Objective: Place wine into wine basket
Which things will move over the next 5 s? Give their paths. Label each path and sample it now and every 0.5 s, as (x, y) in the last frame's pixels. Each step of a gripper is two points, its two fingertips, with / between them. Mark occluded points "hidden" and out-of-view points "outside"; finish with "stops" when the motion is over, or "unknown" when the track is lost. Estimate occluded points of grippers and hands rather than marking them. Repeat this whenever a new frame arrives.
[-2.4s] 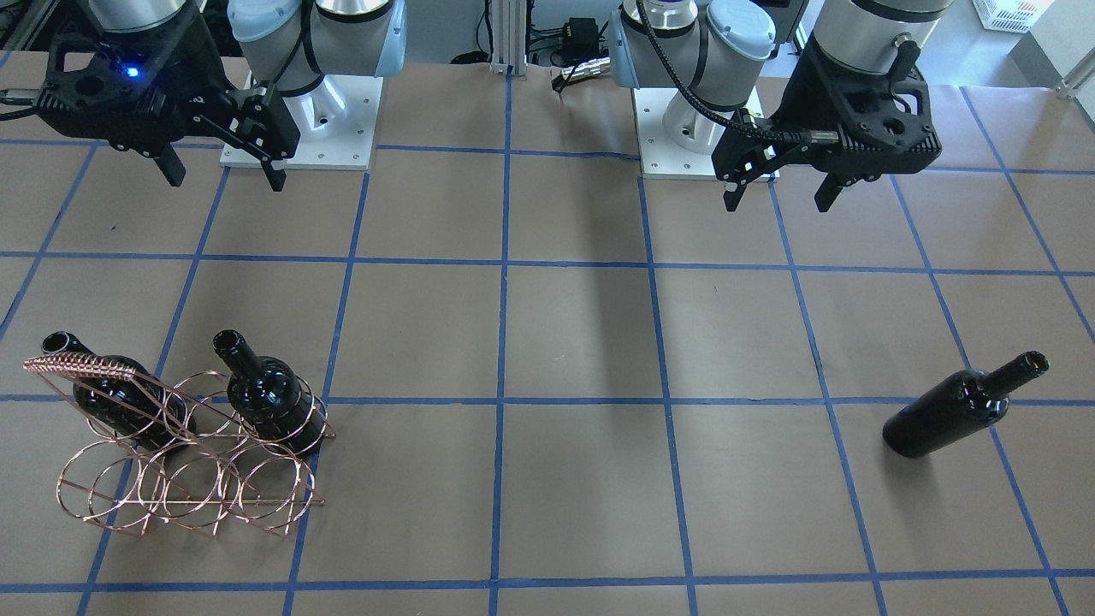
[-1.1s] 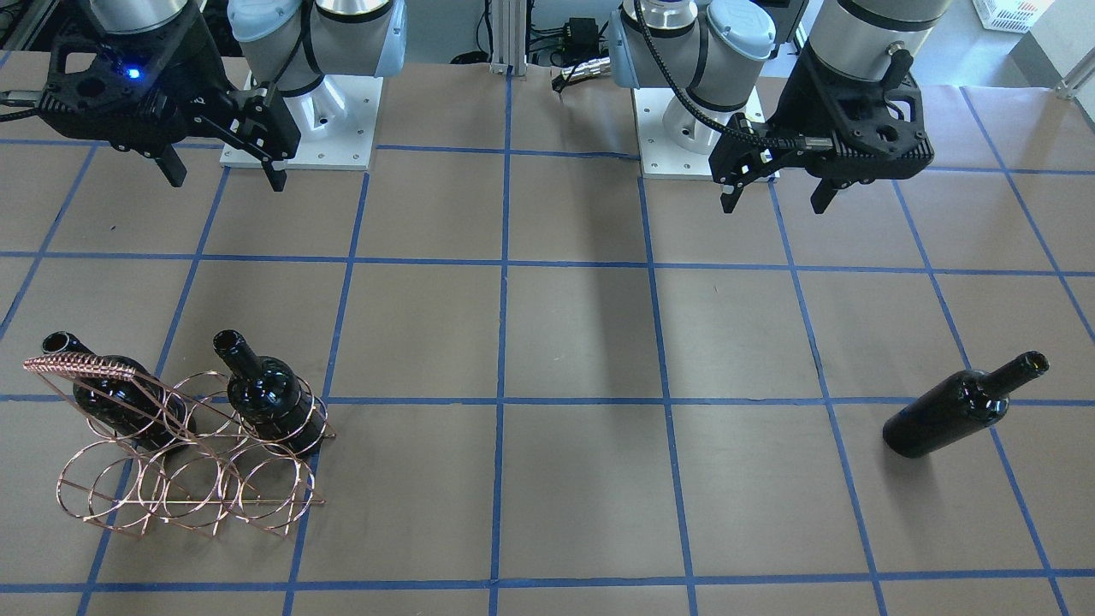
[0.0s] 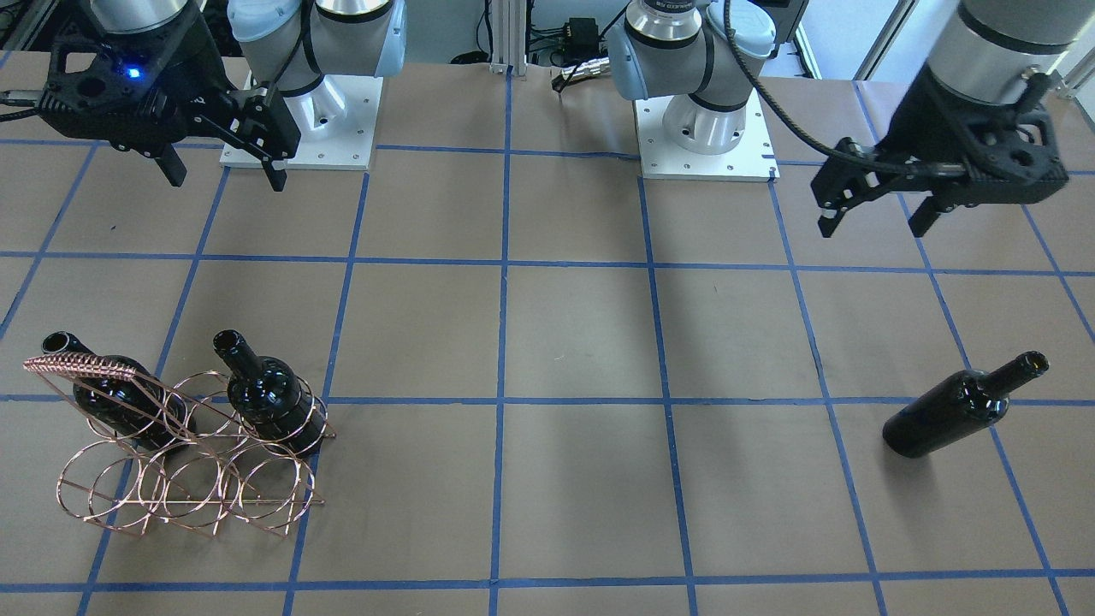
dark wine bottle: (955, 409) (955, 409) (955, 409) (955, 409) (955, 409) (955, 409) (955, 409) (955, 409) (955, 409) (949, 400) (920, 384)
robot's left gripper: (958, 237)/(874, 238) (1067, 275)/(988, 282) (1088, 332)/(1016, 341) (1074, 365)/(1002, 369) (1048, 373)/(979, 377) (1037, 370)/(970, 374) (1042, 373)/(978, 376) (1035, 377)/(981, 380) (1016, 379)/(993, 381) (1020, 365)/(995, 366) (950, 332)/(922, 335)

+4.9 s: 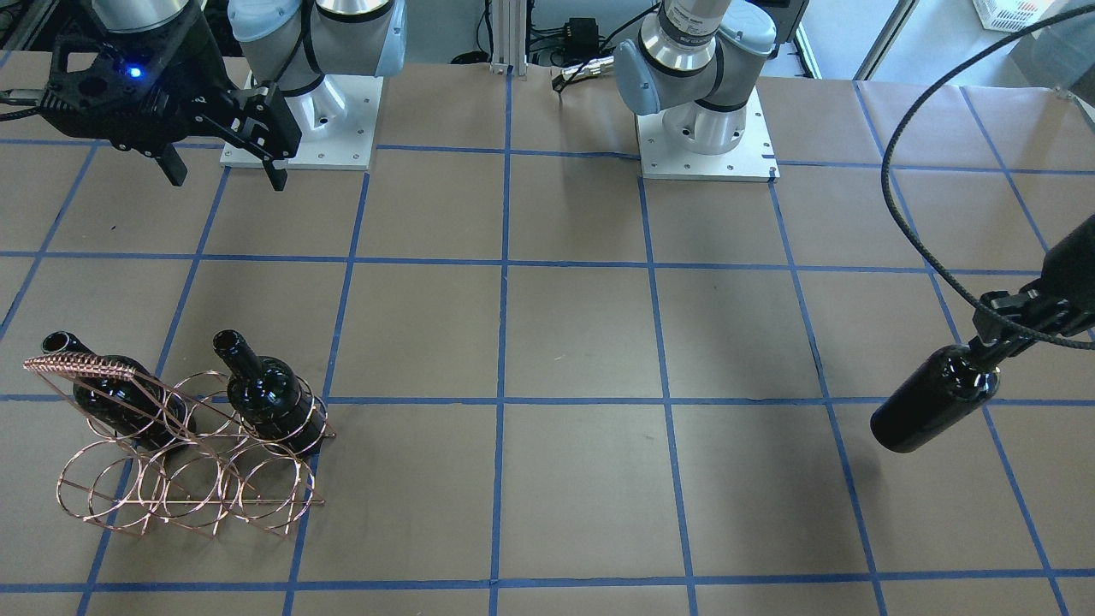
dark wine bottle: (944, 392) (834, 358) (723, 324) (642, 294) (596, 272) (582, 265) (581, 261) stops
robot's left gripper: (975, 340)/(948, 343) (840, 301)/(812, 303) (705, 265)/(679, 264) (635, 240)/(611, 240) (618, 234)/(594, 233) (607, 232)/(584, 230) (607, 230)/(584, 229) (610, 230)/(579, 228) (636, 212)/(567, 208) (720, 191)/(638, 190) (854, 193)/(763, 196)
robot's right gripper: (275, 184)/(180, 178) (275, 184)/(180, 178) (275, 184)/(180, 177) (275, 184)/(180, 178) (275, 184)/(180, 177) (275, 184)/(180, 177) (275, 184)/(180, 177) (275, 182)/(180, 176) (277, 175)/(182, 169) (273, 148)/(175, 143) (337, 131)/(242, 132)

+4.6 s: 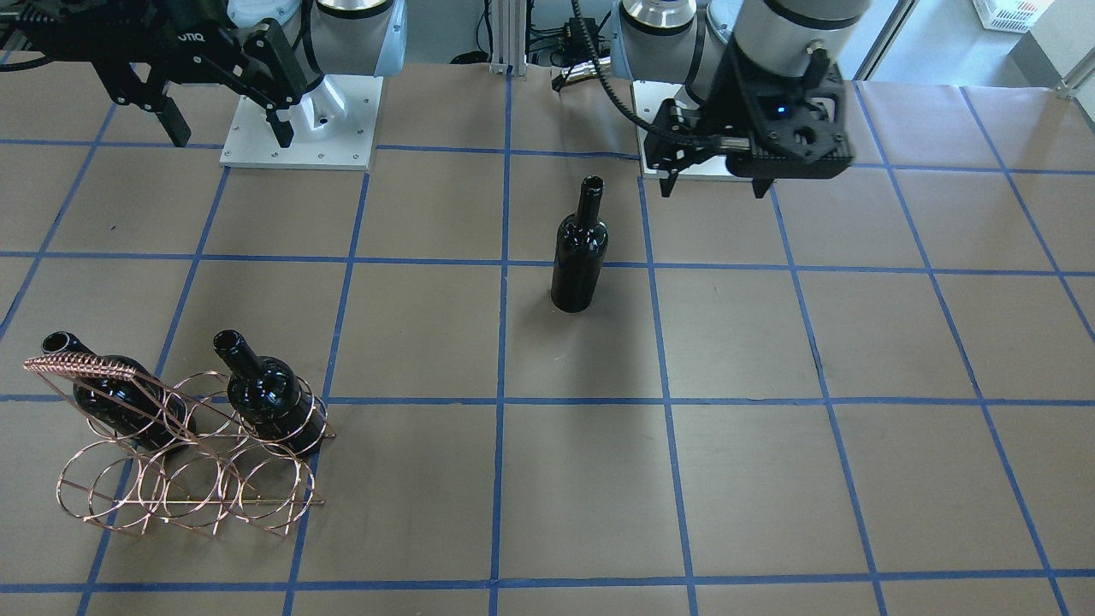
dark wine bottle: (580, 255) (580, 255) (580, 255) (580, 255) (580, 255) (580, 255) (581, 256) (581, 256) (556, 249) (472, 248) (359, 253)
robot's left gripper: (751, 191)/(666, 190) (870, 195)/(780, 200) (851, 210)/(764, 211) (846, 204)/(759, 204) (847, 198)/(761, 199) (851, 199)/(764, 199) (853, 199)/(766, 200) (853, 199)/(767, 200) (847, 201)/(761, 201) stops
robot's right gripper: (281, 143)/(183, 140) (366, 128)/(273, 128) (519, 144)/(432, 145) (595, 185)/(517, 179) (619, 218)/(547, 220) (617, 210)/(551, 215) (612, 208)/(557, 211) (596, 211)/(572, 213) (586, 207)/(561, 208) (481, 176)/(453, 179) (321, 197)/(289, 200)

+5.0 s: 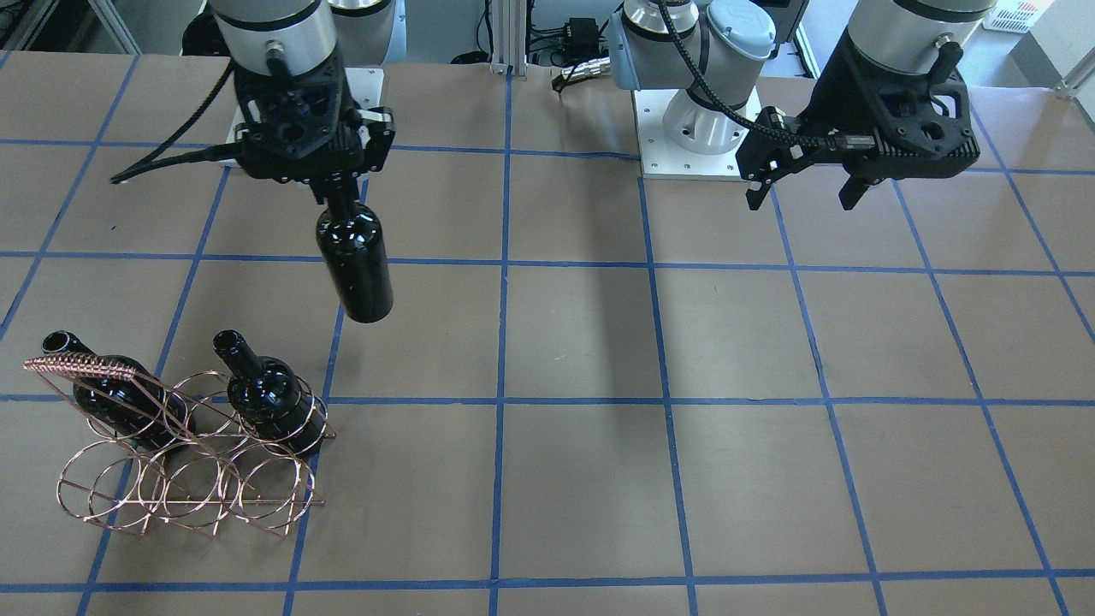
dark wine bottle: (352, 253) (258, 265) (217, 295) (184, 327) (162, 351) (160, 359) (158, 368) (165, 372) (173, 378) (181, 388) (185, 395)
robot's right gripper: (315, 197)/(283, 200) (233, 201)/(198, 205) (152, 224)/(115, 230) (121, 264)/(82, 272) (115, 283)/(75, 290) (106, 296)/(66, 305) (106, 304)/(66, 312) (113, 312)/(74, 320) (126, 320)/(88, 329) (132, 336)/(96, 345) (158, 368)/(124, 376)

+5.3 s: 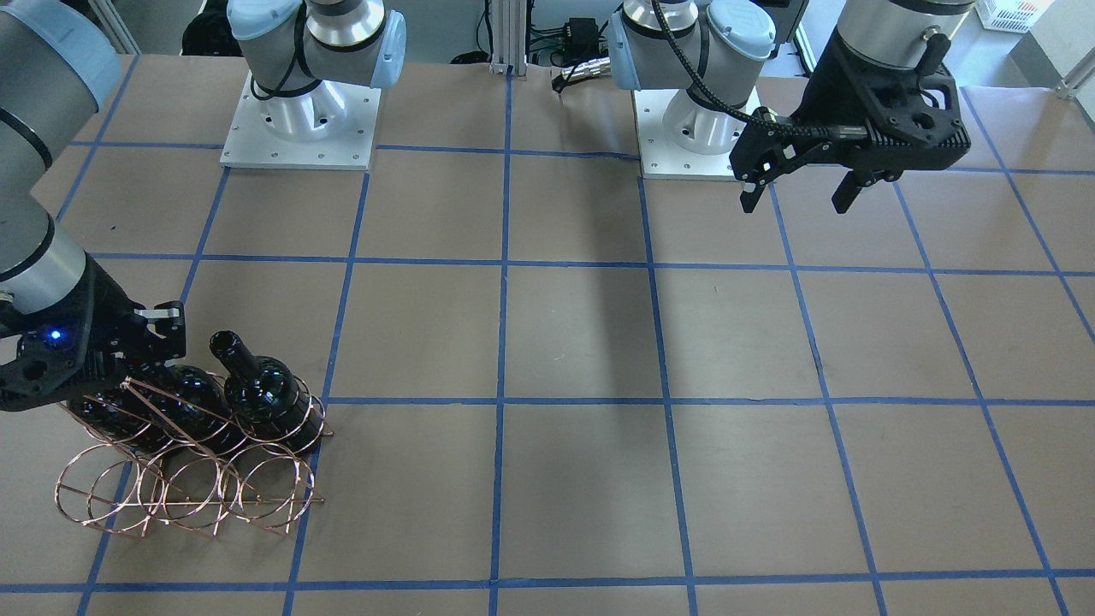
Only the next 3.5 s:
robot's left gripper: (833, 207)/(749, 206) (828, 189)/(745, 188) stops
robot's right gripper: (160, 370)/(127, 379) (166, 351)/(83, 370) (163, 259)/(49, 278) (226, 147)/(115, 155) (328, 139)/(227, 142) (335, 140)/(234, 141) (334, 141)/(234, 142) (325, 143)/(224, 142)

